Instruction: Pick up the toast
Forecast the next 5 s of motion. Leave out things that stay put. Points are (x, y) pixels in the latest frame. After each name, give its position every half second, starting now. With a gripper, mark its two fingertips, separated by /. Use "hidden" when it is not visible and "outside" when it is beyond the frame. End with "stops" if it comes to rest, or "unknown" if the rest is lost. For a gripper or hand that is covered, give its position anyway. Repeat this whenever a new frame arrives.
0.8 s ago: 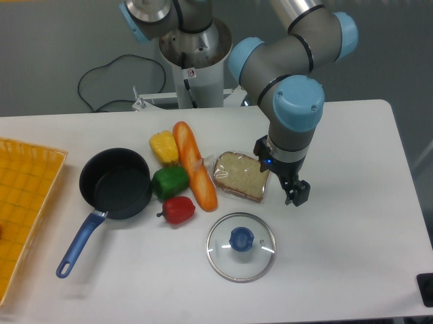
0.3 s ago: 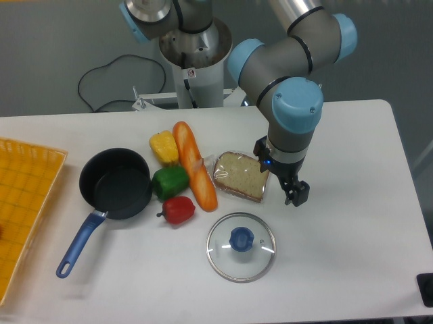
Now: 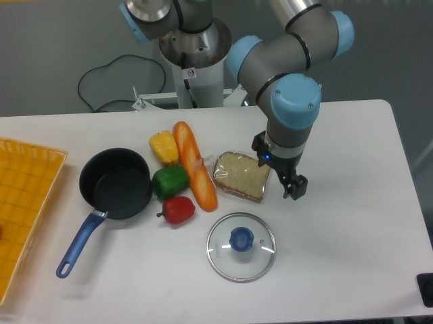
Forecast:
gripper: (286, 196)/(263, 167) (286, 173)/(259, 148) (272, 168)/(245, 145) (260, 163)/(234, 141) (232, 163)/(210, 141) (219, 161)/(199, 139) (216, 169)/(197, 147) (213, 171)/(196, 151) (208, 170)/(192, 151) (207, 170)/(192, 152) (204, 171)/(192, 154)

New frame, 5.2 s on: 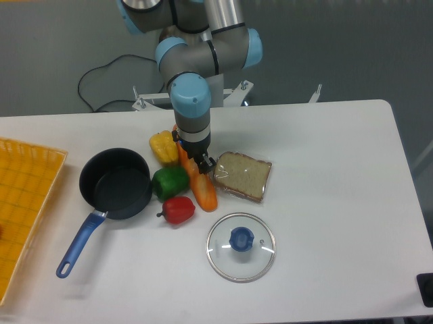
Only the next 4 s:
toast slice in plastic wrap: (242, 176) (242, 177) (245, 178) (248, 180) (248, 179) (239, 179) (247, 174) (256, 166) (266, 161)
gripper: (203, 170)/(193, 156) (201, 167)/(196, 161) (199, 165)/(199, 164) (204, 169)/(204, 169) (207, 164)/(207, 164) (211, 161)/(211, 161) (216, 158)/(216, 158) (228, 143)/(228, 143) (238, 141)/(238, 141)

